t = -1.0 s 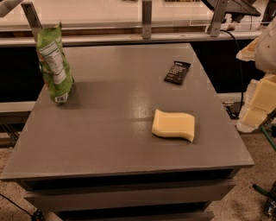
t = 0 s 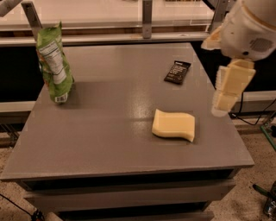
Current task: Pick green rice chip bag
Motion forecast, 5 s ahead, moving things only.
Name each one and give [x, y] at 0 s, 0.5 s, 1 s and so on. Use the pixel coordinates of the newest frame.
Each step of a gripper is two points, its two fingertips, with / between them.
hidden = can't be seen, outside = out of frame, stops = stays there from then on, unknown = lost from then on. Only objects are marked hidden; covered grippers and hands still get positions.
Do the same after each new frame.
green rice chip bag: [55, 65] [55, 65] [55, 65] [55, 65] [55, 65] [55, 65] [55, 65] [54, 66] [53, 66] [55, 69] [66, 72]
robot gripper: [219, 114]/[203, 47] [181, 98]/[158, 38] [127, 83]/[98, 30] [119, 82]/[92, 27] [116, 79]/[83, 24] [110, 65]/[67, 14] [103, 50]/[50, 7] [94, 59]/[46, 28] [85, 67]/[42, 49] [77, 71]/[54, 61] [80, 72]/[65, 65]

